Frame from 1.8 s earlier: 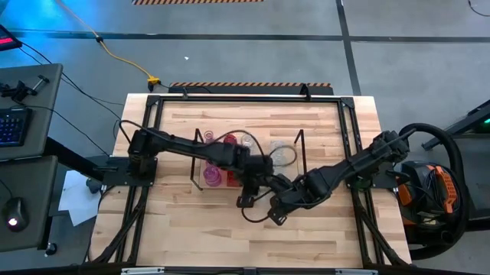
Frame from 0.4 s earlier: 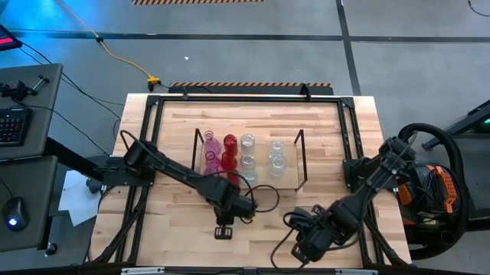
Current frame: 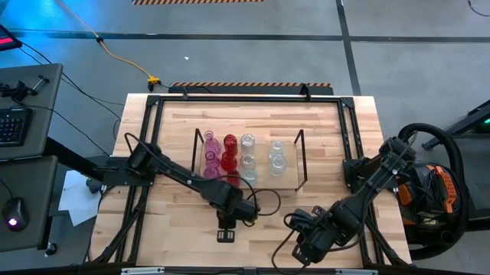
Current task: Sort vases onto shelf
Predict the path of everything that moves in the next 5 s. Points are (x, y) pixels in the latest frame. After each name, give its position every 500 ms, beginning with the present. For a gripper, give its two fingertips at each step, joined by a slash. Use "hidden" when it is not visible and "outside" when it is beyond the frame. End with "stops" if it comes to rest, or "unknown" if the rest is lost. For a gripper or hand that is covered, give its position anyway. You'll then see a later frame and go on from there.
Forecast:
robot's left gripper: (228, 223)/(228, 226) (241, 218)/(240, 224) (251, 201)/(251, 208) (212, 176)/(214, 184) (203, 177)/(204, 184) stops
robot's right gripper: (298, 242)/(300, 238) (297, 242)/(300, 237) (280, 235)/(282, 231) (251, 225)/(252, 222) (242, 224)/(244, 221) (244, 228)/(246, 224) (242, 223)/(244, 220) (241, 224)/(243, 221) (241, 225)/(243, 222) (245, 223)/(245, 223) (269, 213)/(269, 213)

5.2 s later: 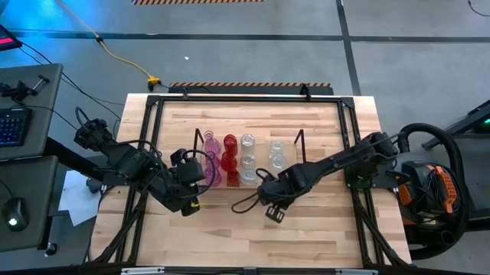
robot's right gripper: (278, 203)/(278, 203) (278, 192)/(278, 192) (279, 189)/(279, 189) (282, 179)/(282, 179) (282, 178)/(282, 178) (282, 179)/(282, 179) (280, 179)/(282, 178) (280, 179)/(282, 177) (280, 175)/(282, 173) stops

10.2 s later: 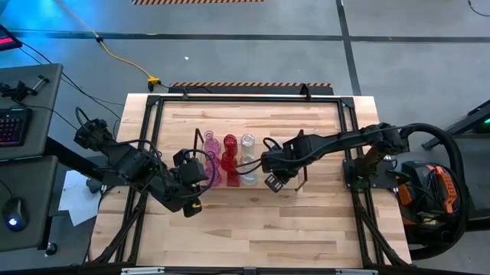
robot's right gripper: (280, 177)/(283, 174) (280, 175)/(281, 174) (277, 175)/(277, 175) (275, 175)/(275, 175) (277, 175)/(277, 175) (275, 176)/(275, 176) (273, 177)/(274, 177) (272, 177)/(274, 175) (274, 176)/(275, 176) (280, 178)/(280, 178) (282, 177)/(282, 177)

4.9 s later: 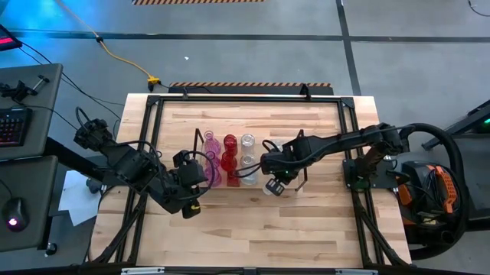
robot's right gripper: (281, 178)/(281, 178) (282, 173)/(282, 173) (282, 177)/(282, 177) (282, 176)/(282, 176) (281, 175)/(281, 175) (276, 179)/(276, 179) (279, 192)/(279, 192) (285, 188)/(285, 188) (280, 177)/(280, 177) stops

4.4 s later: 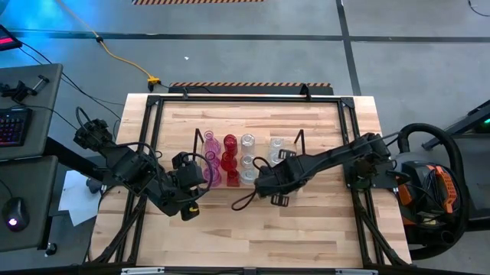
robot's left gripper: (207, 183)/(209, 190) (208, 183)/(209, 190) (207, 185)/(208, 193) (207, 185)/(208, 193) (207, 185)/(208, 193) (207, 185)/(208, 193) (207, 184)/(209, 191) (206, 173)/(207, 181) (207, 145)/(207, 152) (206, 137)/(206, 142) (205, 133)/(205, 138)
robot's right gripper: (278, 177)/(278, 177) (278, 176)/(278, 176) (278, 178)/(278, 178) (276, 180)/(277, 180) (276, 180)/(277, 176) (272, 174)/(273, 170) (267, 151)/(270, 147) (306, 139)/(306, 139) (330, 138)/(330, 138) (332, 140)/(332, 140) (332, 145)/(332, 145)

